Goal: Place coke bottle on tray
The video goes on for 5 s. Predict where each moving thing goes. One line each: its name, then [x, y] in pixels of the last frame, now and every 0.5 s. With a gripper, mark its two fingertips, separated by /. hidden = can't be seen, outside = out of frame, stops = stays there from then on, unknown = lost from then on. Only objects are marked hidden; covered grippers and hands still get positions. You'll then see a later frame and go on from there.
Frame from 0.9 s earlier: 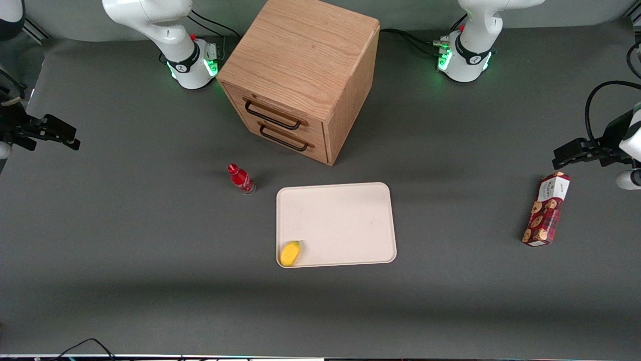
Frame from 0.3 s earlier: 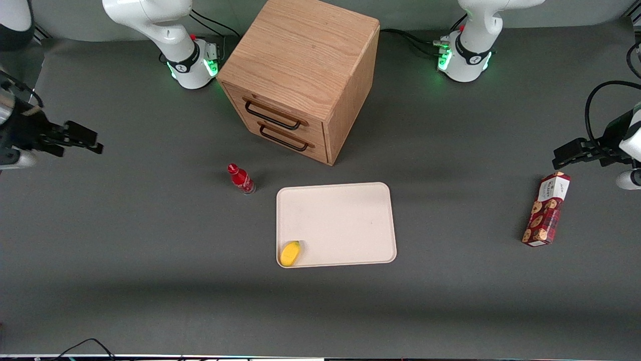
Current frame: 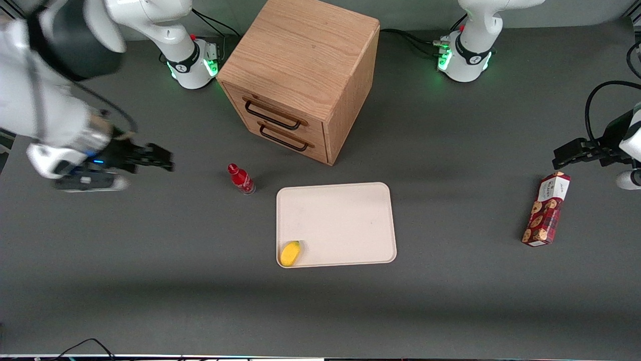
red coke bottle: [240, 178] [240, 178] [240, 178] [240, 178] [235, 178] [228, 177] [221, 176] [268, 192] [293, 210] stops
gripper: [137, 170]/[171, 168] [211, 175]/[242, 174] [218, 175]/[247, 174] [222, 175]/[246, 174] [229, 176]/[241, 176] [212, 178]/[225, 178] [192, 161]/[208, 162] [262, 184]/[276, 187] [282, 207]/[295, 209] [281, 208]/[296, 210] [248, 205]/[280, 208]

